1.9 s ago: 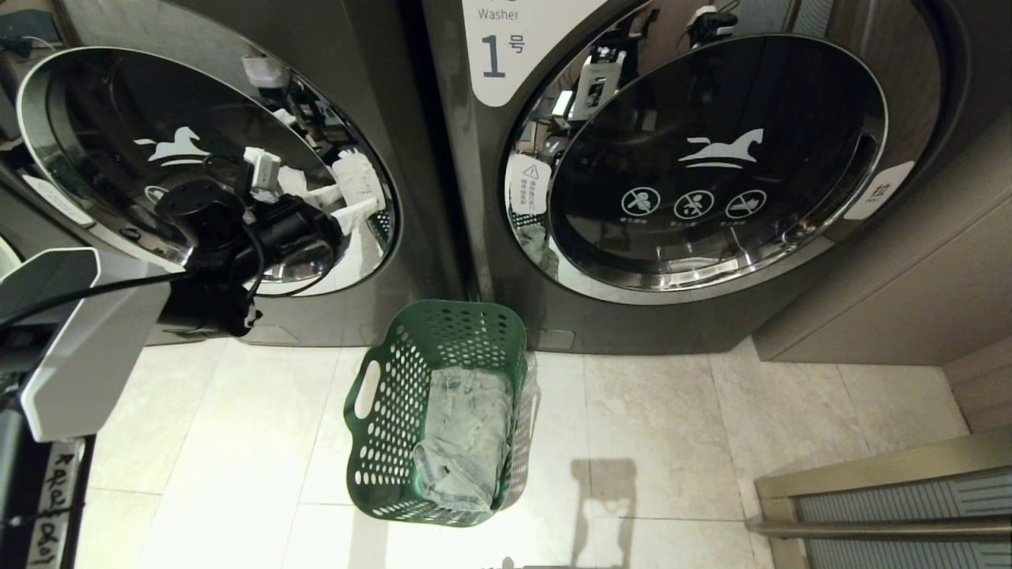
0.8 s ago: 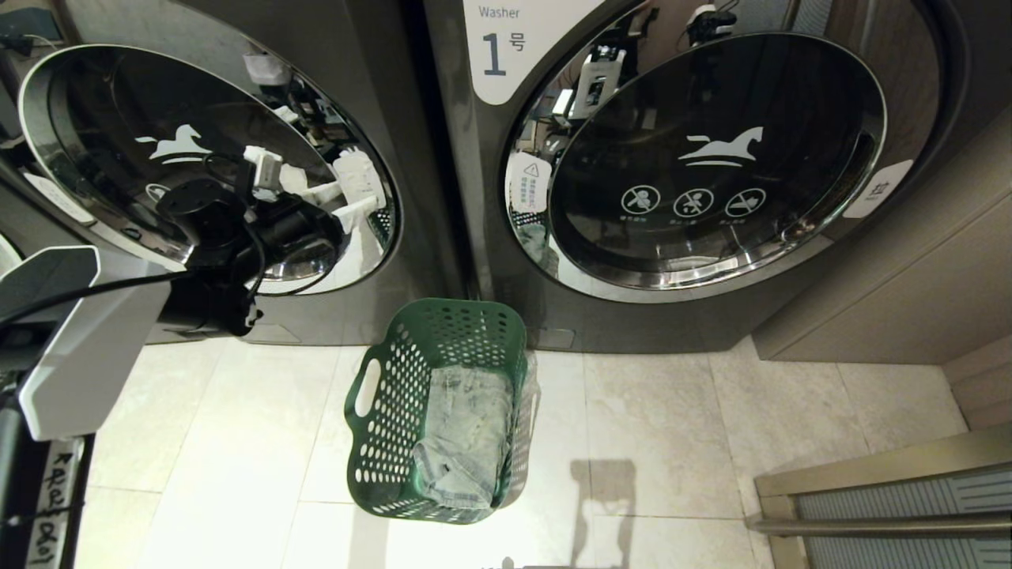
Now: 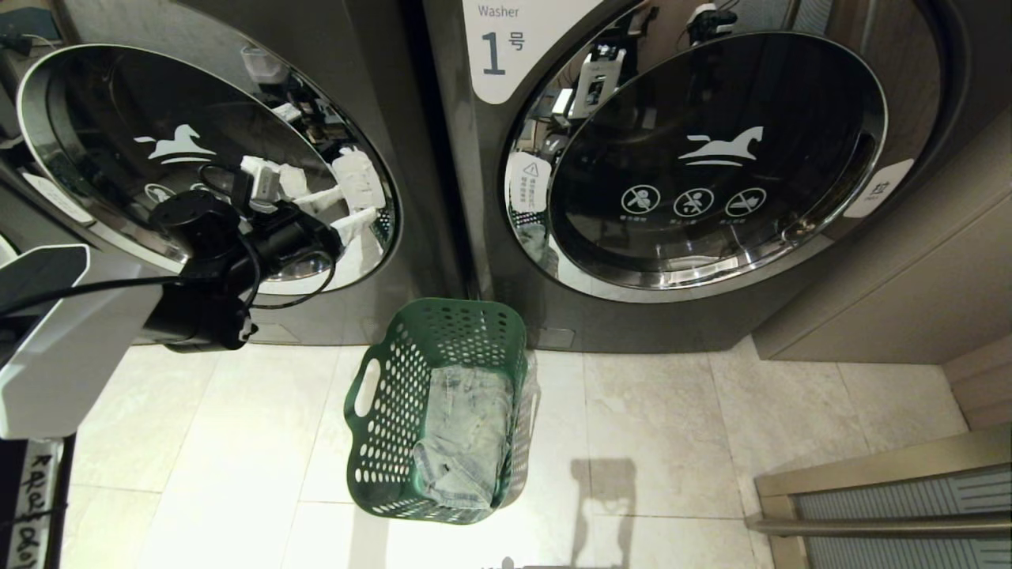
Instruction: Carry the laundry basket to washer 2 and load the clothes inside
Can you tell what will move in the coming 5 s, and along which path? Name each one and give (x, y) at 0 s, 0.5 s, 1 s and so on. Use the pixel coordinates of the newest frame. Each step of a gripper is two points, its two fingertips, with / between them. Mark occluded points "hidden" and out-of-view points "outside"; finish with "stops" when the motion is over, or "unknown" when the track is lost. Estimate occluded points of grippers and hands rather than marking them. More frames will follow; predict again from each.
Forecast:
round glass washer door: (188, 153) (188, 153) (188, 153) (188, 153) (188, 153) (188, 153) (186, 153) (184, 155) (181, 159) (178, 162) (174, 168)
robot's left gripper: (333, 192)/(367, 212) (333, 180)/(367, 199) (345, 183)/(375, 203) (354, 182)/(383, 201) (368, 192)/(392, 215) (388, 192)/(407, 218) (402, 196)/(412, 228) (406, 201)/(410, 237) (407, 203)/(407, 243) (406, 205)/(406, 248) (402, 212)/(403, 254)

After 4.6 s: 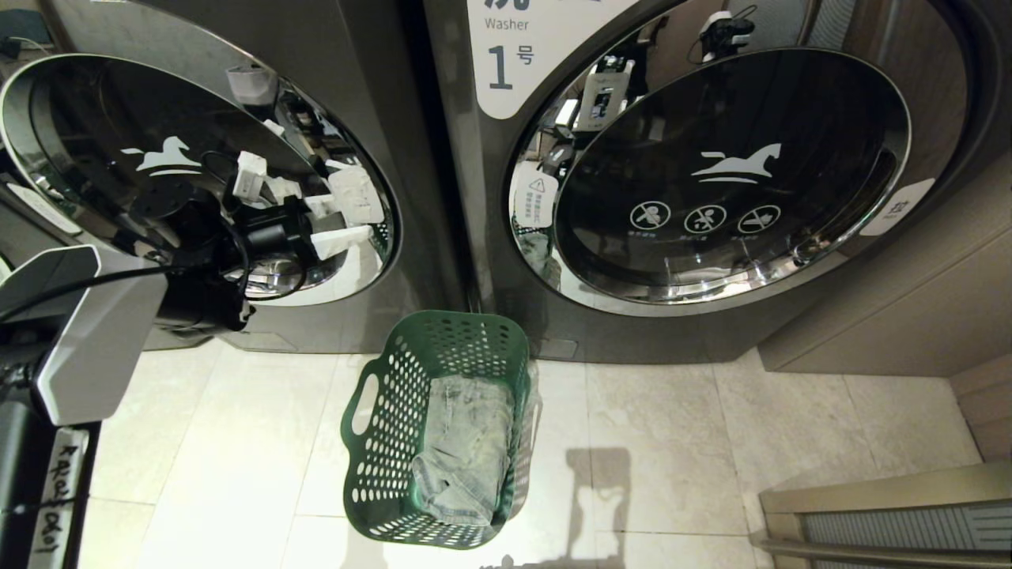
round glass washer door: (177, 163) (173, 170) (169, 176) (164, 184) (158, 188) (156, 191) (147, 212) (137, 233) (113, 289) (83, 356) (63, 388)
robot's left gripper: (406, 207)/(405, 249) (396, 223)/(391, 268) (392, 226)/(392, 269) (356, 240)/(358, 278) (303, 242)/(313, 273) (281, 248)/(296, 273) (135, 158)/(161, 161) outside outside outside outside

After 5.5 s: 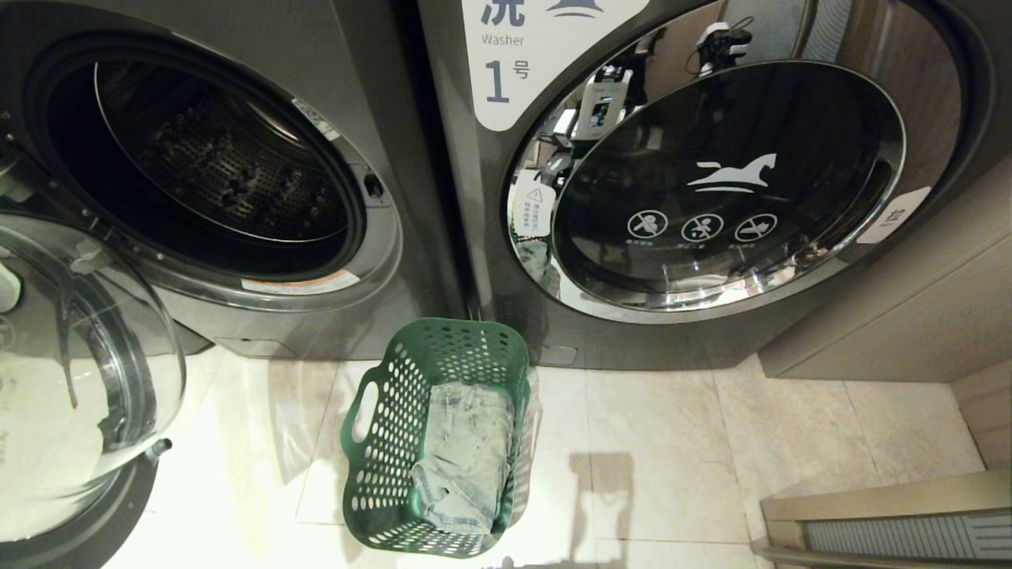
round glass washer door: (51, 395) (51, 396) (27, 405) (5, 402) (0, 395) (0, 389) (0, 384) (0, 381) (0, 377) stops
robot's left gripper: outside outside outside outside outside outside outside outside outside (120, 542)/(124, 542) outside

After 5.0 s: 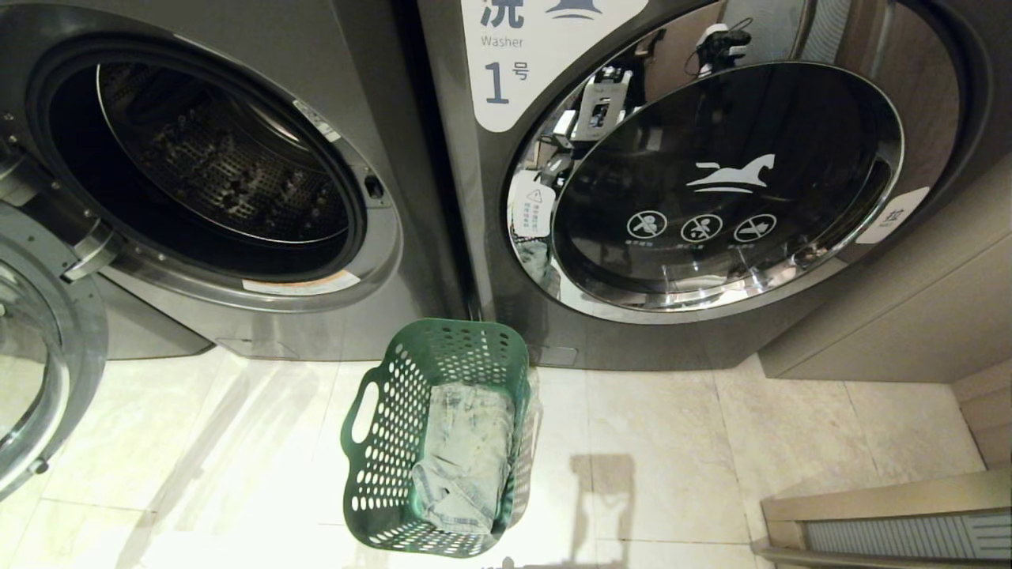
round glass washer door: (0, 370) (0, 357) (0, 341) (3, 300) (3, 284) (21, 277) (40, 270) (58, 264) (70, 262) (83, 260) (92, 259)

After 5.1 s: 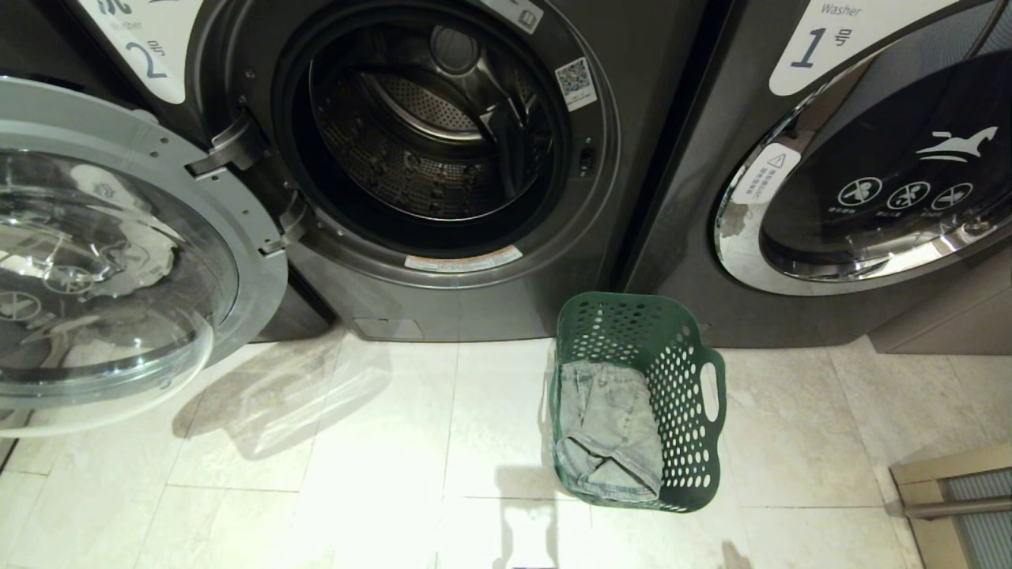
round glass washer door: (92, 259) (90, 258) (66, 247) (32, 229) (7, 214) (0, 205) stops

